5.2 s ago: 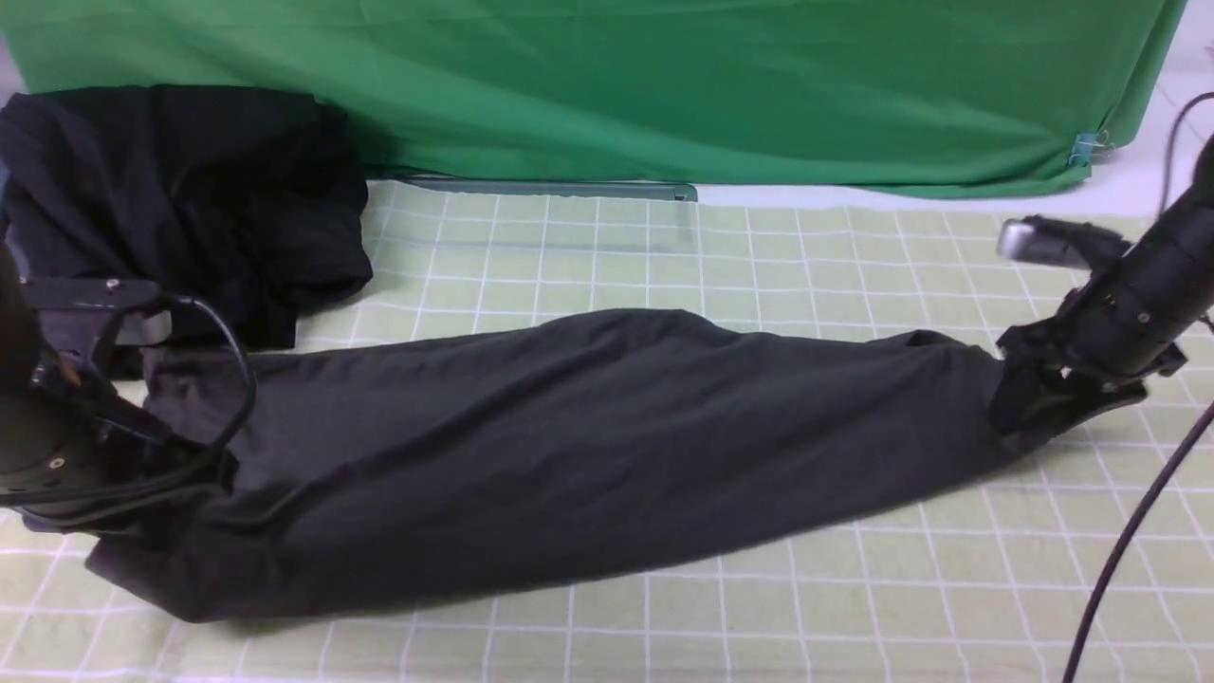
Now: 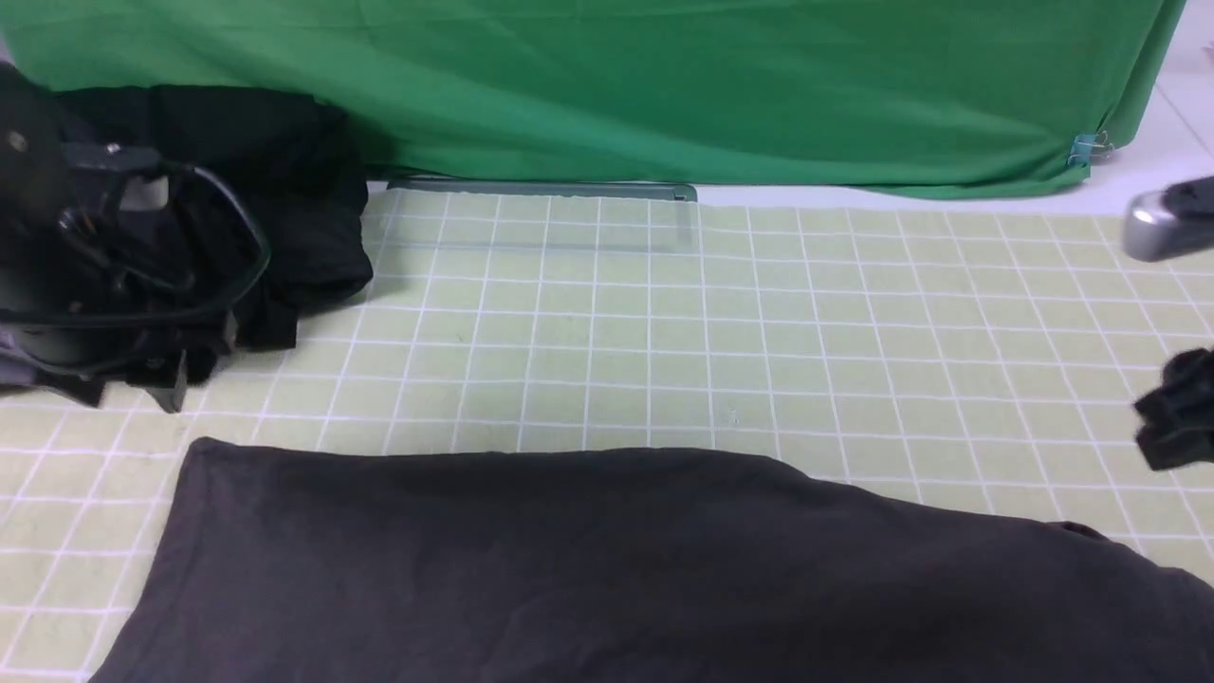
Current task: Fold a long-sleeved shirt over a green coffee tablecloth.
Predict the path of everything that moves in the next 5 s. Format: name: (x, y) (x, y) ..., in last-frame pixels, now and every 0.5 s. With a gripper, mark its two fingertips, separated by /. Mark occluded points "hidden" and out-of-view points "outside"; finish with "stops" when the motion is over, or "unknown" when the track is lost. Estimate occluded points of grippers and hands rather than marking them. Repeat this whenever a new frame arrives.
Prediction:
dark grey long-sleeved shirt: (626, 584) (626, 584) (626, 584) (675, 582) (667, 577) (594, 574) (540, 578) stops
robot's left gripper: (141, 336)/(208, 341) (360, 579)/(360, 579) (334, 620)/(334, 620) (323, 589)/(323, 589) (288, 512)/(288, 512) (152, 391)/(153, 391) (144, 414)/(145, 414) (131, 447)/(131, 447) (346, 492)/(372, 492) (368, 527)/(419, 527) (370, 508)/(420, 511)
robot's right gripper: (1190, 396)/outside outside (1163, 598)/outside outside outside (778, 383)/(782, 382) (383, 524)/(392, 521) (355, 561)/(414, 515) (886, 321)/(886, 321) (941, 383)/(942, 383) (937, 381)/(937, 381)

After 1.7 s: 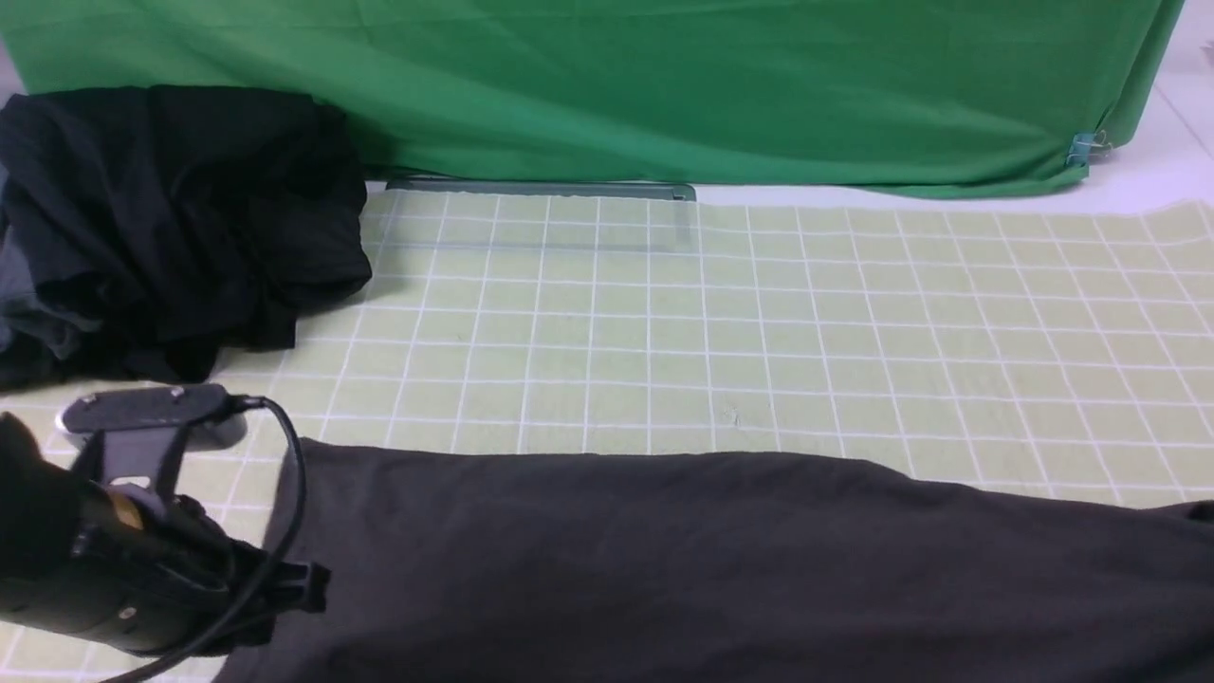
dark grey long-sleeved shirt: (711, 581) (637, 575) (568, 575) (537, 579) (537, 579) (537, 579) (537, 579) (537, 579) (537, 579) (529, 577) (525, 577)
robot's left gripper: (305, 568)/(305, 568) (246, 460)/(247, 460) (151, 403)/(151, 402) (131, 422)/(131, 422) (236, 469)/(236, 469) (345, 516)/(398, 515) (376, 514)/(412, 515) (365, 504)/(429, 507) (400, 503)/(416, 505) (344, 511)/(346, 511) (310, 502)/(325, 505)
robot's right gripper: outside (1149, 404)/(1153, 404) (569, 439)/(573, 438) (320, 572)/(354, 559) (607, 360)/(615, 352) (942, 348)/(943, 348) (940, 383)/(940, 383) (931, 375)/(932, 375) stops

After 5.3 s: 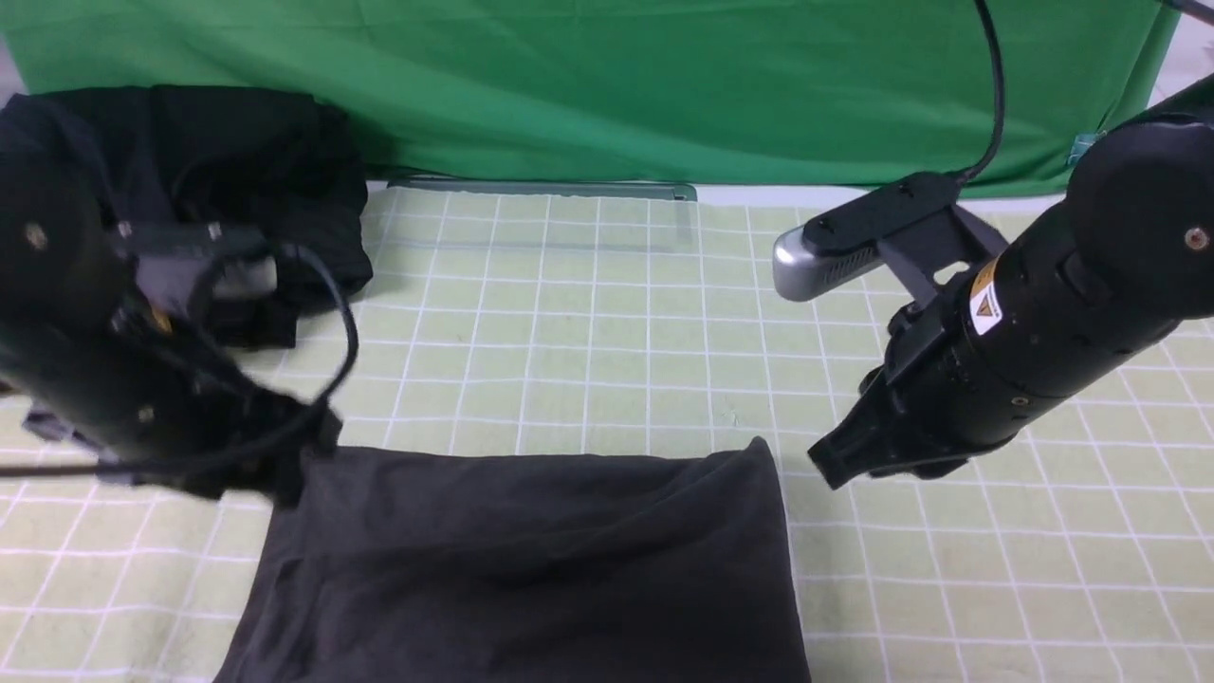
dark grey long-sleeved shirt: (525, 577) (525, 577) (525, 577) (525, 577) (525, 577) (597, 544) (669, 510) (726, 484) stops
robot's left gripper: (262, 434)/(325, 441) (427, 626)/(427, 626) (401, 623)/(402, 623) (373, 606)/(374, 606) (281, 571)/(282, 571) (281, 571)/(282, 571) (294, 555)/(295, 556) (300, 553)/(302, 553) (258, 510)/(259, 510) (105, 448)/(107, 449) outside
robot's right gripper: (900, 403)/(903, 402) (820, 623)/(821, 622) outside outside (868, 443)/(872, 441) (764, 436)/(819, 415) (811, 398)/(822, 396) (946, 324)/(988, 324) outside outside outside

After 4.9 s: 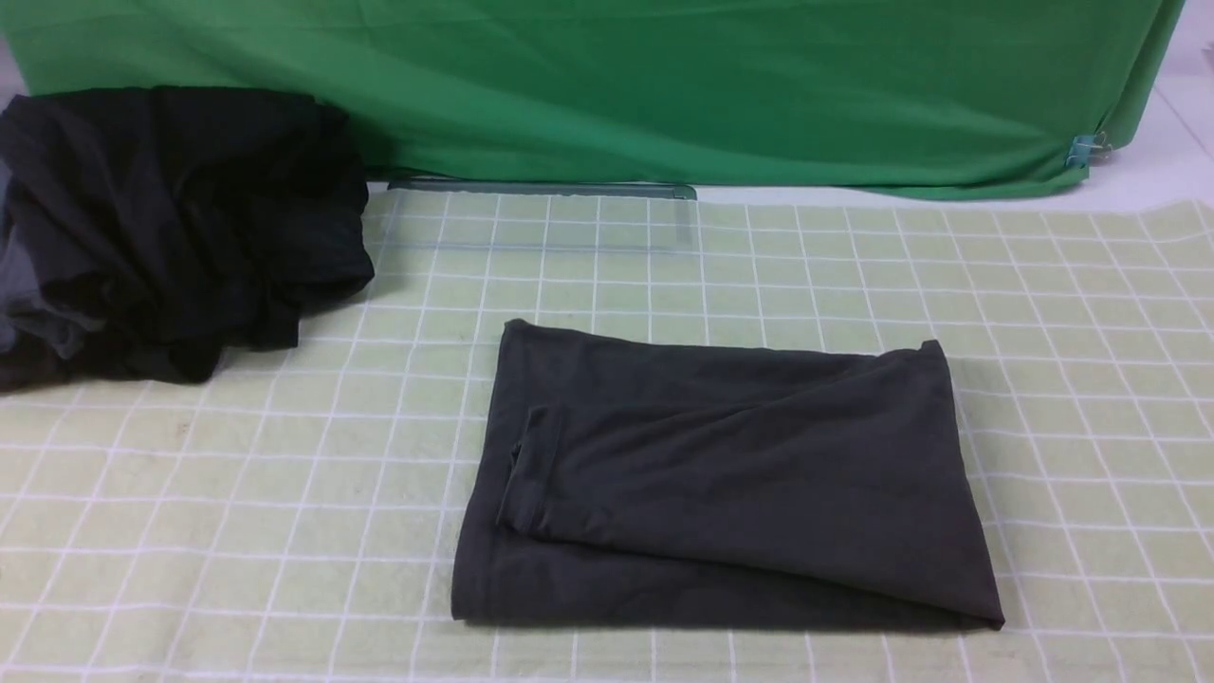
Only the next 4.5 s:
robot's left gripper: outside outside outside (62, 576)/(64, 577) stops

